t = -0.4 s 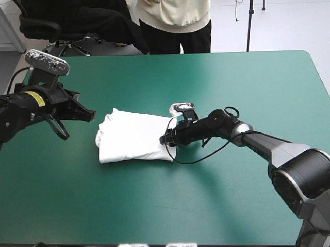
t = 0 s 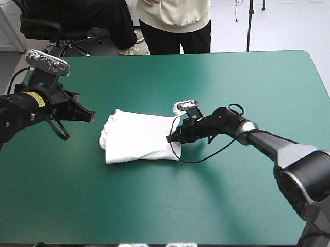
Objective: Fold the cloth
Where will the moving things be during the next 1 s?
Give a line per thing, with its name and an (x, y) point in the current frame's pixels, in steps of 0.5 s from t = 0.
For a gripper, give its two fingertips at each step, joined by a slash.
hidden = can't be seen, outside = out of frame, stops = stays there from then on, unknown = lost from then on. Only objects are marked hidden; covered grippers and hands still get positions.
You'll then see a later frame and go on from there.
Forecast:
white folded cloth: (140, 136) (218, 129) (279, 136)
right gripper: (168, 140)/(167, 138) (238, 122)/(237, 120) (296, 128)/(296, 125)

